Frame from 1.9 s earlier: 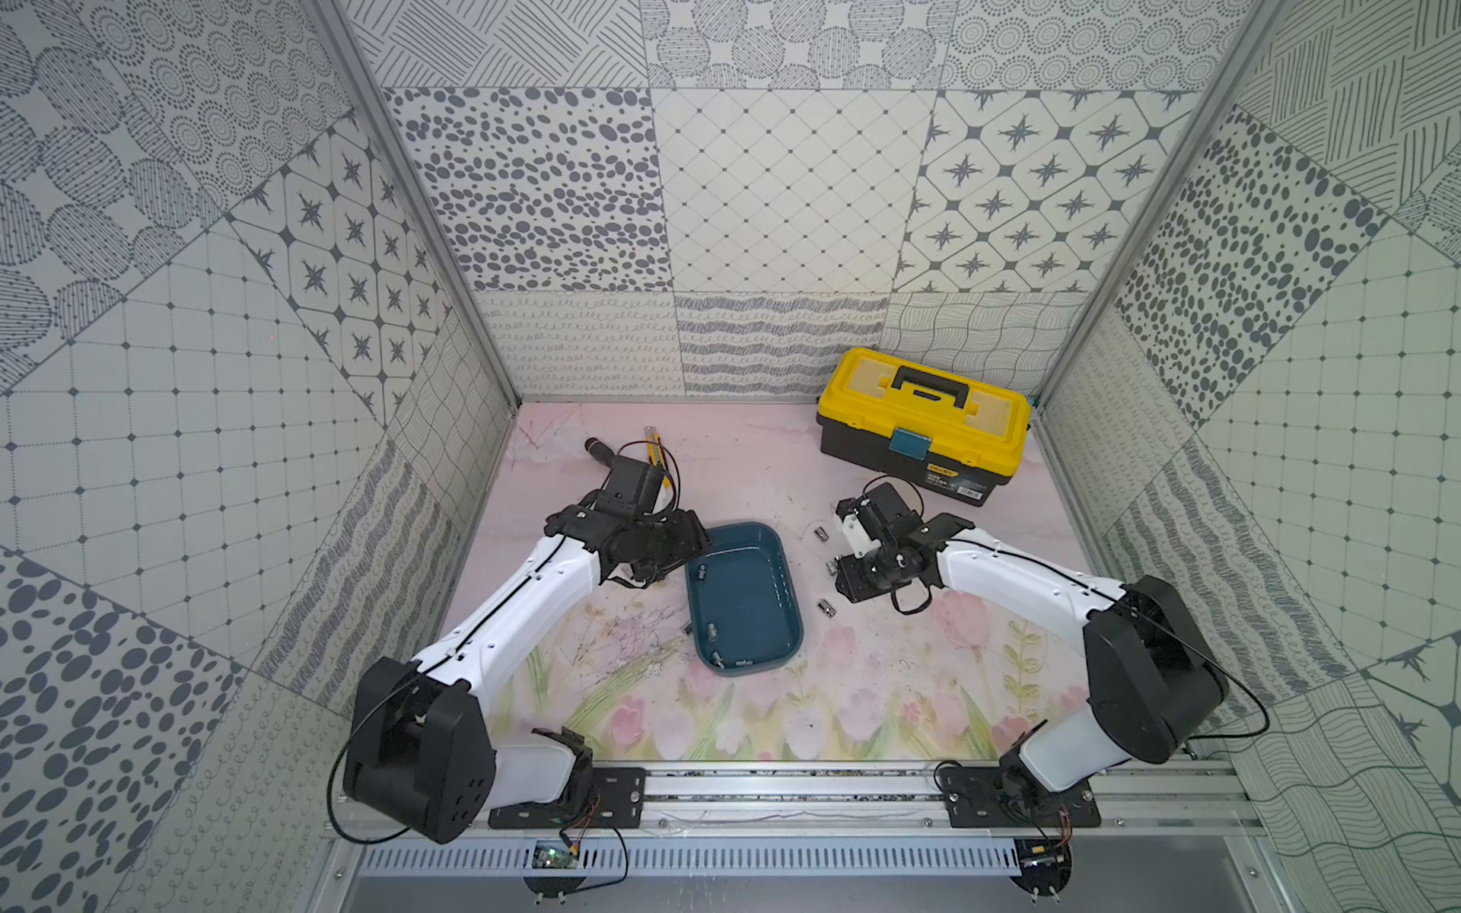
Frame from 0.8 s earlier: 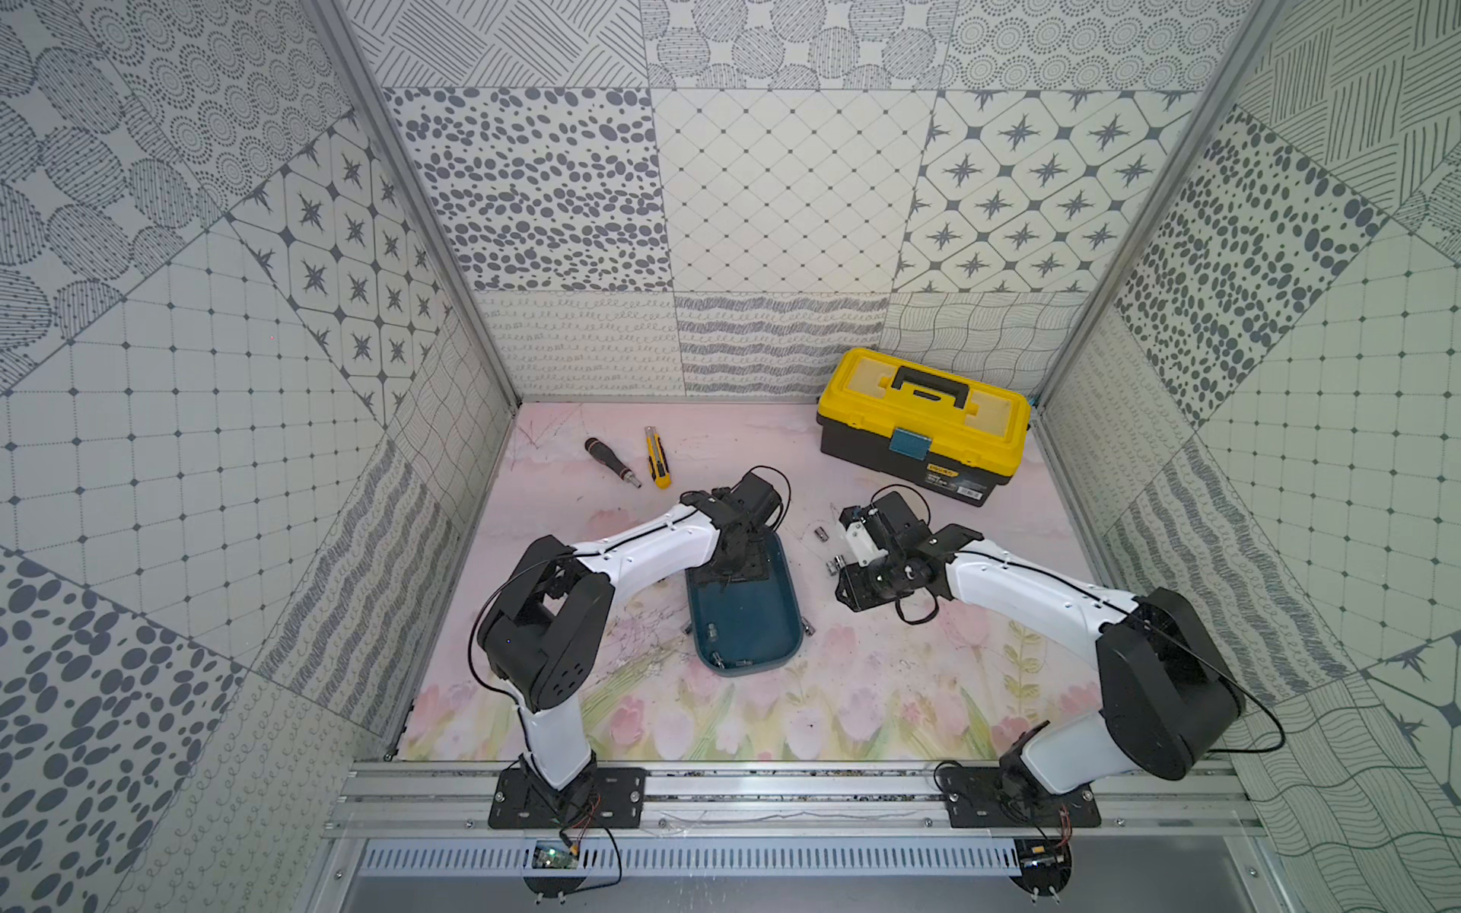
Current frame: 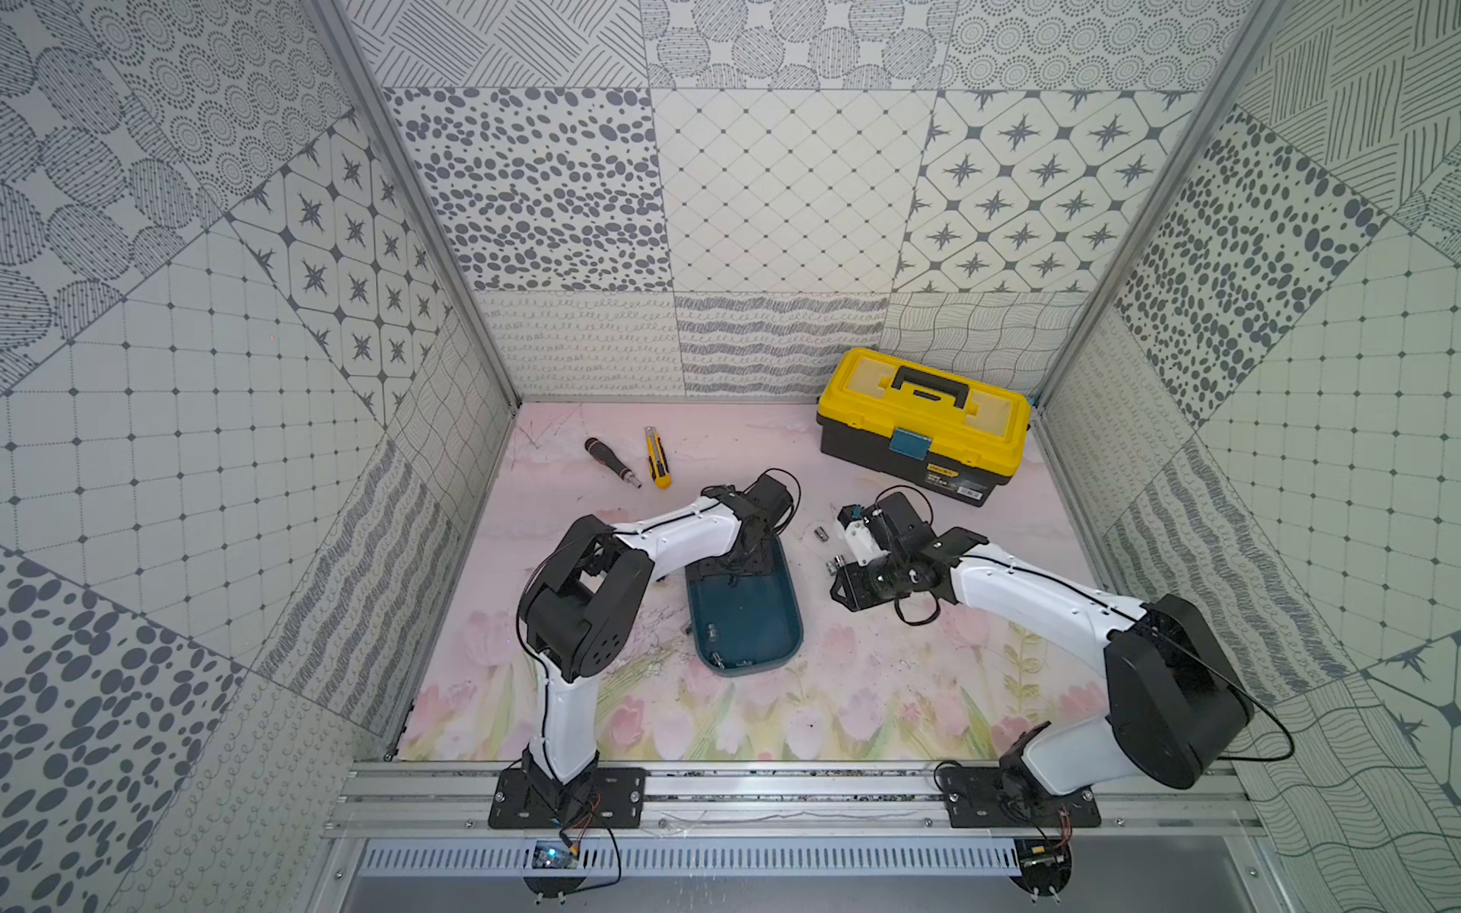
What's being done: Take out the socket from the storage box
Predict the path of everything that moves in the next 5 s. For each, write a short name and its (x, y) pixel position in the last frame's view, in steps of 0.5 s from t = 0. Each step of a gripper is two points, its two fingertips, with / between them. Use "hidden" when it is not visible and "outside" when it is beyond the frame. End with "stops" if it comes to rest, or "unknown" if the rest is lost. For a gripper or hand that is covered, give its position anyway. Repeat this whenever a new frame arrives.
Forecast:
robot's left gripper: (705, 564)/(755, 561) (715, 565)/(763, 561) (719, 564)/(750, 560) (725, 561)/(738, 559) (728, 558)/(736, 557) (708, 535)/(716, 532) (650, 550)/(657, 546) (644, 593)/(651, 588) (644, 596)/(657, 589) (644, 588)/(666, 575) (650, 555)/(674, 540)
robot's right gripper: (831, 596)/(848, 591) (831, 595)/(848, 590) (832, 598)/(848, 593) (832, 598)/(849, 593) (833, 599)/(850, 595) (834, 598)/(850, 593) (829, 597)/(846, 593) (813, 591)/(829, 586) (799, 597)/(814, 589) (749, 598)/(765, 586) (724, 603)/(742, 594)

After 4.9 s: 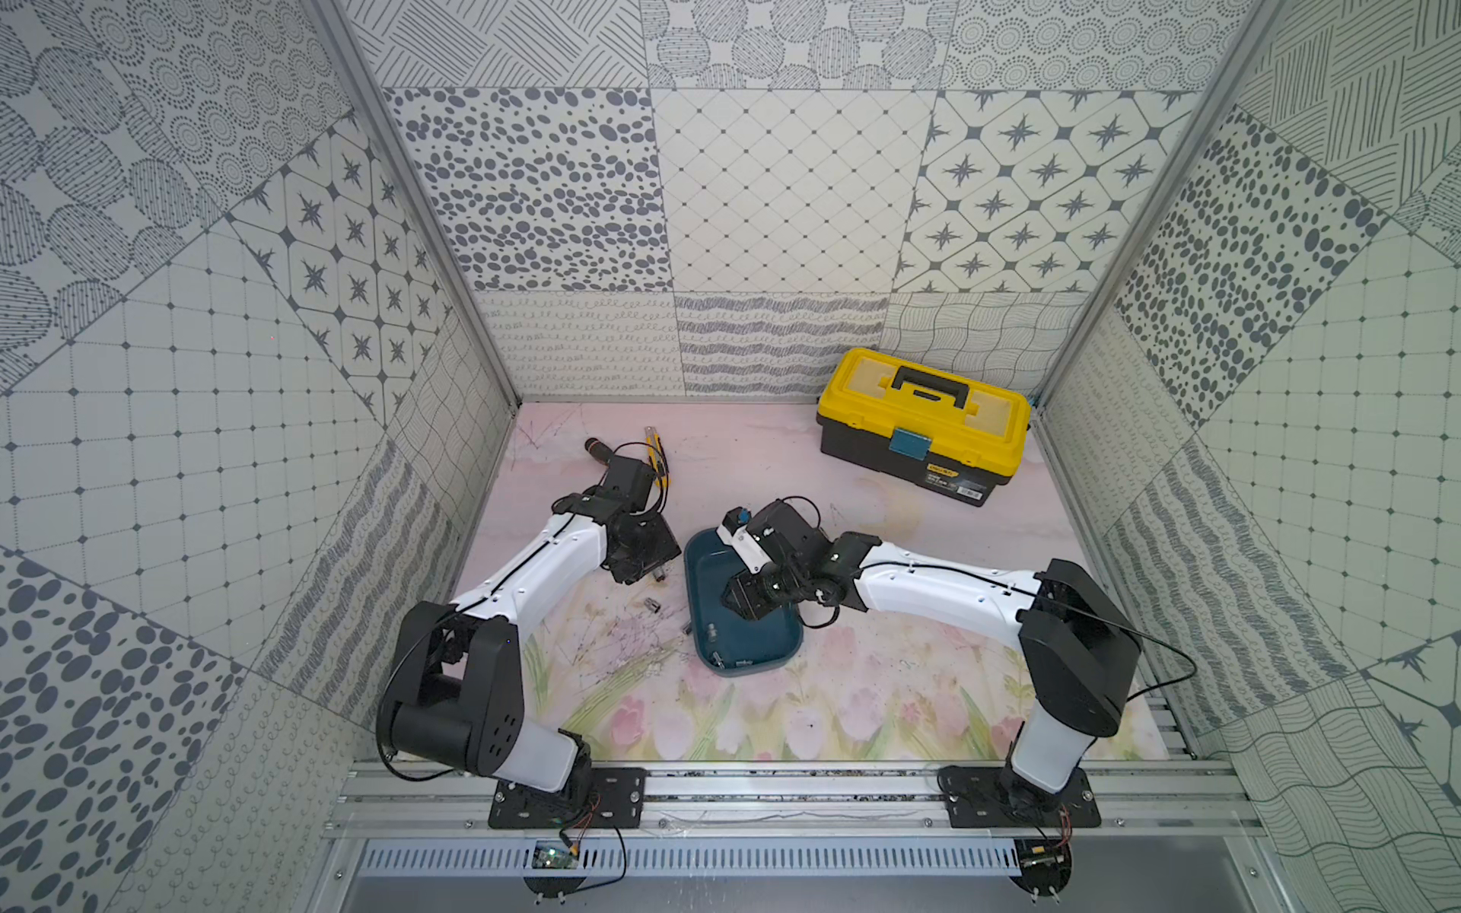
robot's left gripper: (650, 562)/(674, 548) (646, 536)/(670, 521) (644, 544)/(667, 529) (637, 545)/(661, 529) (638, 546)/(661, 530) (638, 546)/(661, 530) (638, 548)/(662, 532) (638, 549)/(662, 533) (638, 549)/(662, 533) (657, 555)/(679, 541) (690, 600)/(701, 595)
robot's right gripper: (722, 600)/(740, 591) (724, 622)/(747, 612) (716, 630)/(747, 617) (709, 636)/(739, 622) (717, 634)/(742, 623) (710, 634)/(736, 621) (700, 627)/(725, 614) (703, 637)/(728, 623) (711, 655)/(733, 637) (723, 641)/(742, 624) (749, 625)/(768, 609)

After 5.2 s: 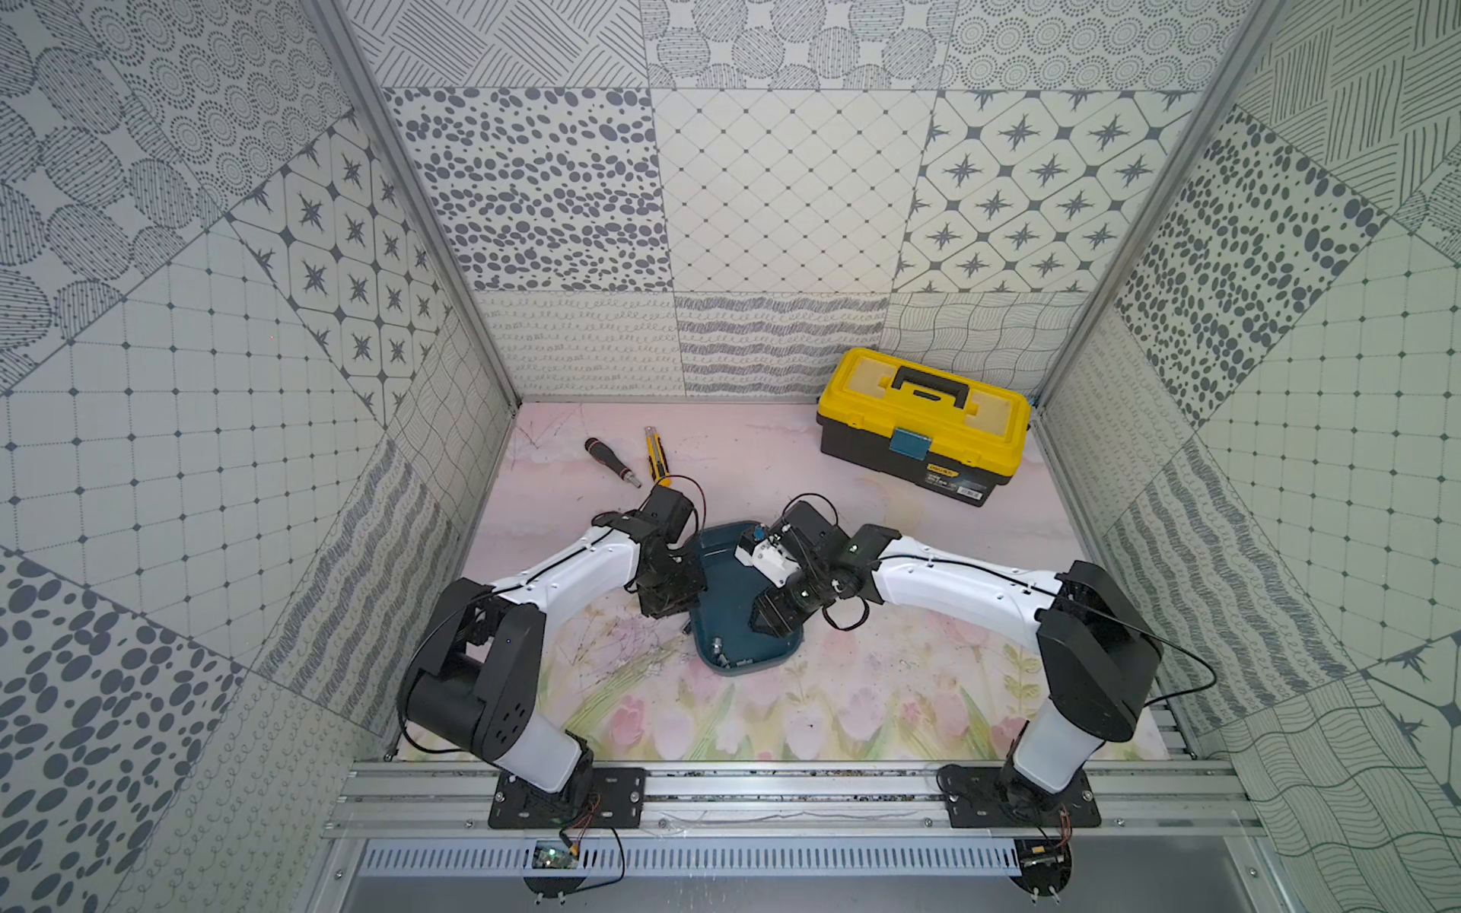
small metal socket: hidden (833, 628) (859, 624) (879, 621) (899, 619) (915, 617) (925, 614) stops
small metal socket: (717, 644) (719, 623) (736, 602) (754, 577) (772, 552) (764, 562) hidden hidden hidden hidden hidden
small metal socket: (721, 660) (730, 635) (744, 612) (762, 587) (781, 561) hidden hidden hidden hidden hidden hidden
small metal socket: (742, 662) (753, 625) (762, 599) (774, 577) (785, 555) hidden hidden hidden hidden hidden hidden
robot's left gripper: (695, 600)/(699, 598) (700, 584)/(704, 583) (709, 574)/(712, 573) (717, 572)/(720, 571) (713, 593)/(717, 592) (707, 605)/(714, 604) (706, 603)/(721, 599) stops
robot's right gripper: (752, 627)/(770, 611) (760, 621)/(778, 607) (810, 590)/(833, 582) (827, 583)/(851, 580) (823, 584)/(845, 579) (776, 582)/(798, 572) (755, 583)/(779, 573) (754, 576)/(780, 566) (758, 571)/(784, 565) stops

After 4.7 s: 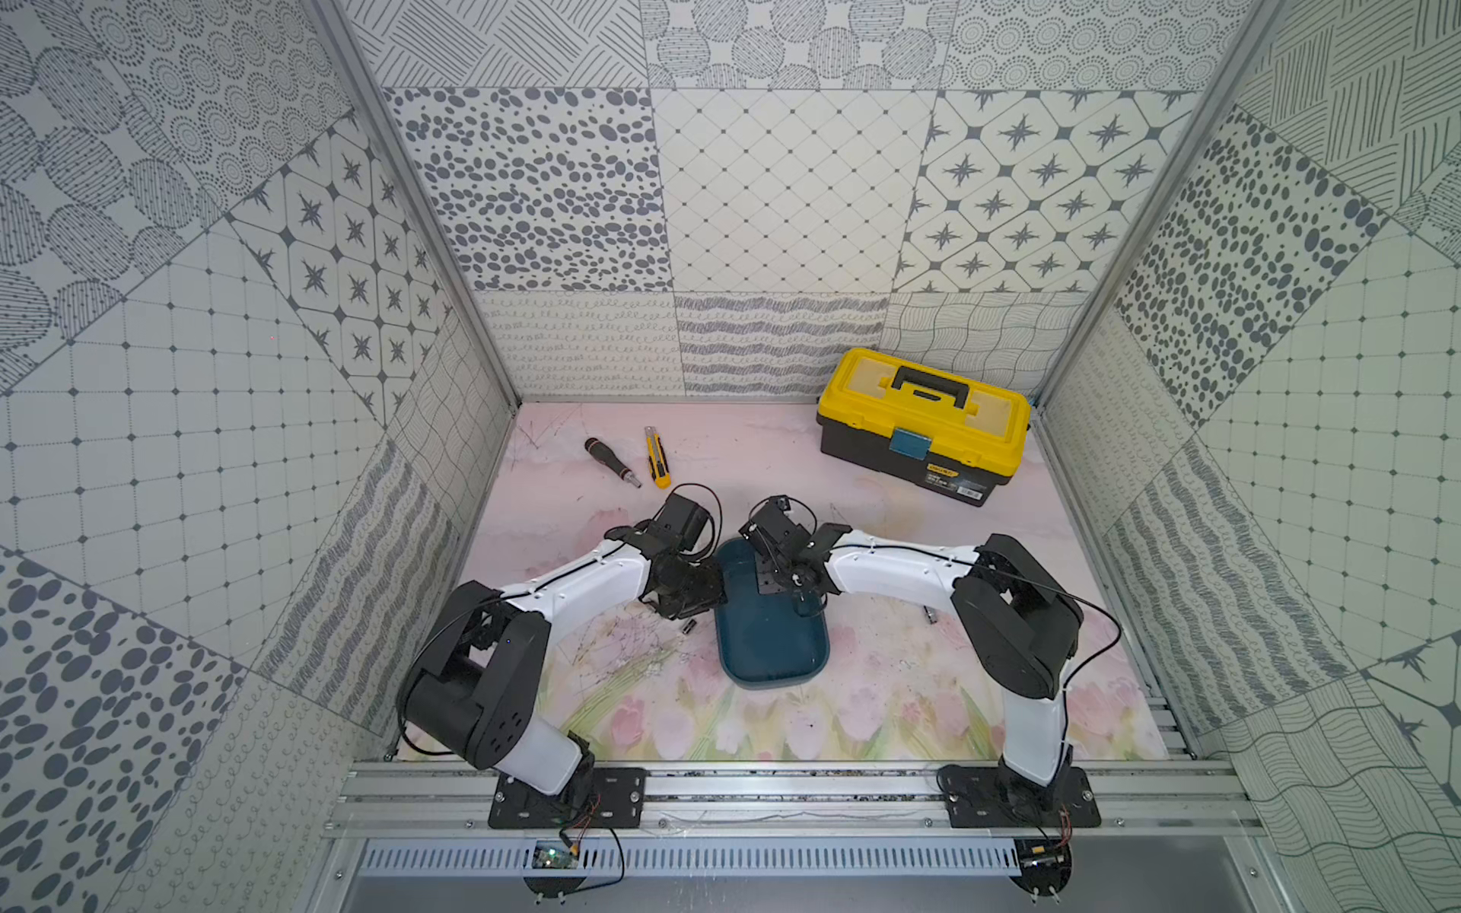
robot's left gripper: (711, 599)/(726, 594) (712, 600)/(726, 595) (710, 599)/(725, 594) (709, 598)/(724, 593) (709, 598)/(723, 592) (707, 596)/(724, 590) (704, 590)/(723, 583) (701, 561)/(725, 554) (751, 567)/(777, 563) (769, 563)/(797, 558) (765, 559)/(792, 554)
robot's right gripper: (766, 571)/(790, 568) (771, 578)/(790, 576) (774, 577)/(782, 575) (791, 541)/(800, 539) (851, 575)/(859, 575) (849, 589)/(858, 589) (844, 587)/(864, 587) (846, 569)/(867, 570) (836, 568)/(858, 569) stops

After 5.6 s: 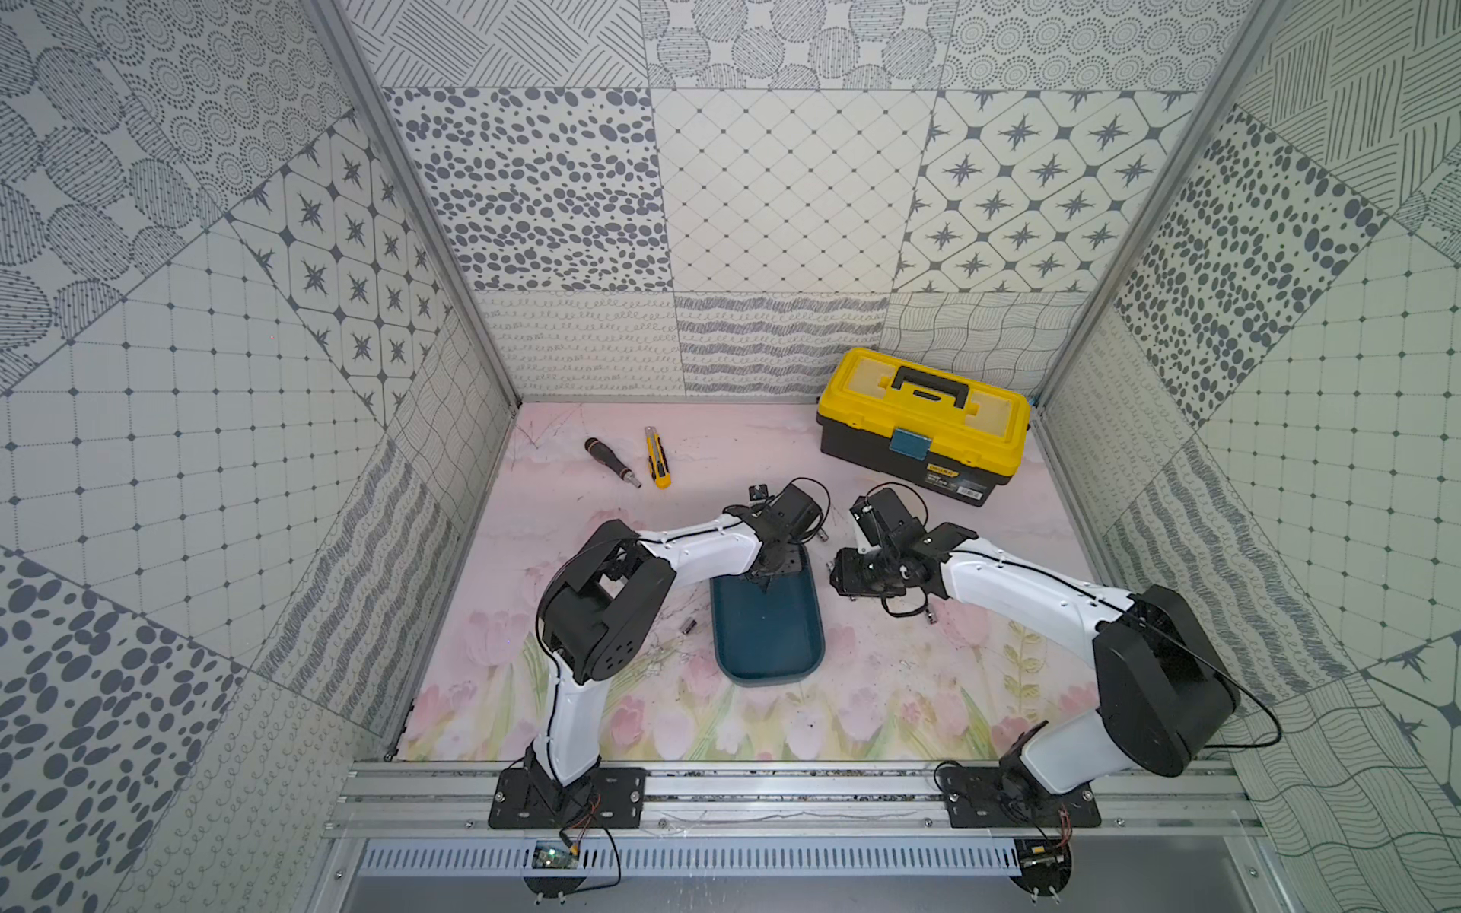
robot's left gripper: (762, 558)/(787, 554) (763, 559)/(789, 557) (774, 556)/(790, 555) (775, 555)/(788, 555) (754, 526)/(767, 524) (678, 527)/(690, 522) (670, 561)/(683, 556) (674, 565)/(688, 559) (670, 556)/(693, 545) (686, 526)/(712, 518) (749, 561)/(774, 565)

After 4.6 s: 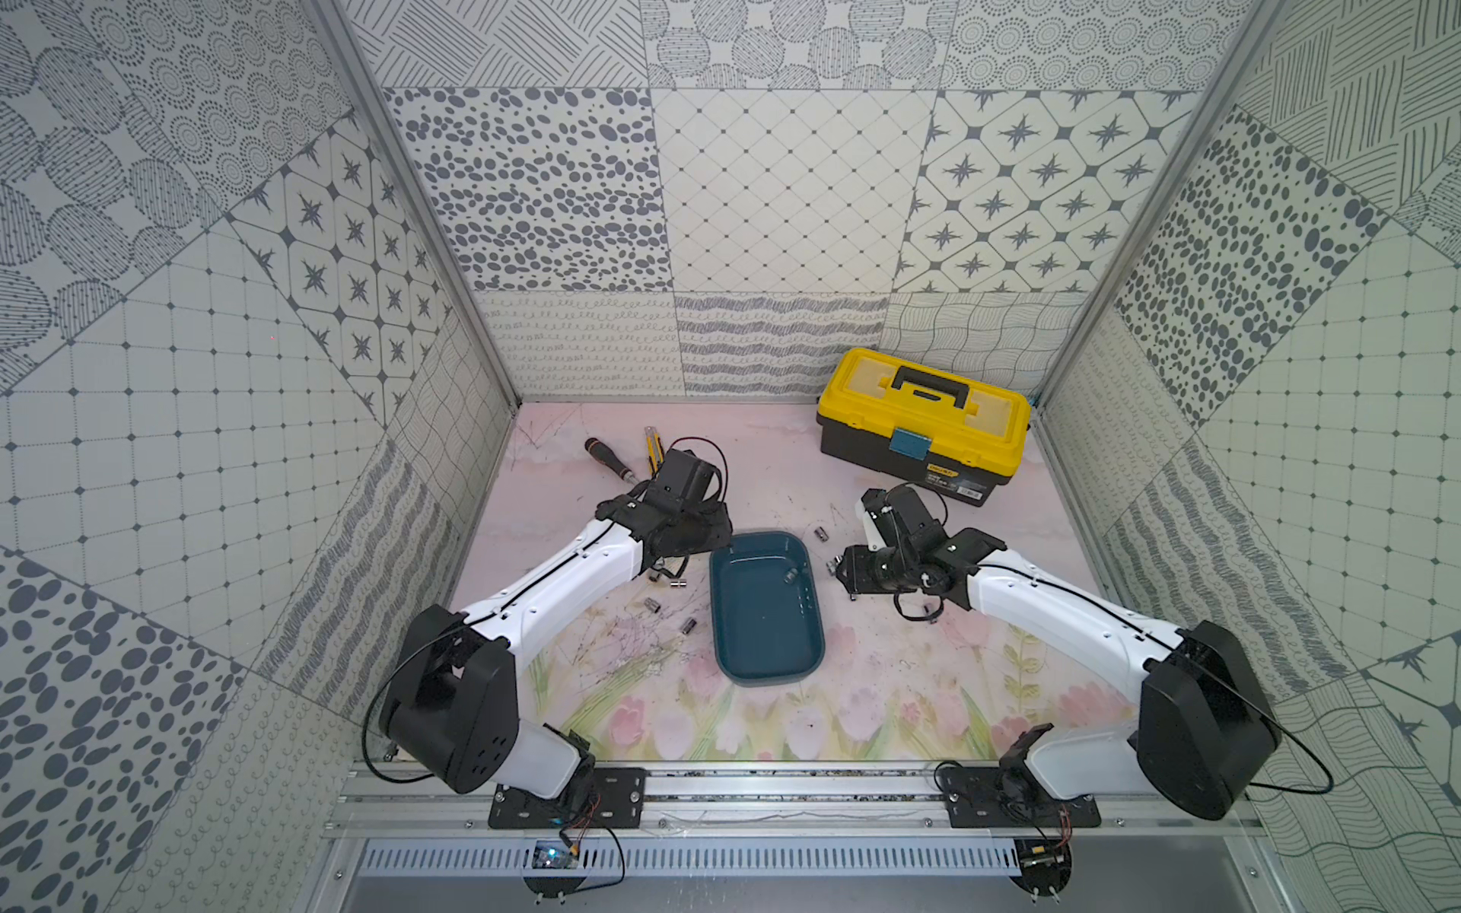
small metal socket: (653, 605) (655, 607) (673, 619) (683, 628) (690, 633) (701, 637) (708, 641) stops
small metal socket: (687, 625) (687, 625) (687, 625) (696, 632) (704, 640) (712, 646) (719, 651) stops
robot's left gripper: (703, 529)/(729, 524) (758, 573)/(784, 579) (773, 582)/(799, 594) (779, 572)/(803, 586) (781, 568)/(806, 583) (785, 564)/(808, 578) (789, 563)/(802, 571) (791, 565)/(799, 569) (787, 552)/(795, 557) (742, 517)/(752, 521) (686, 541)/(695, 540)

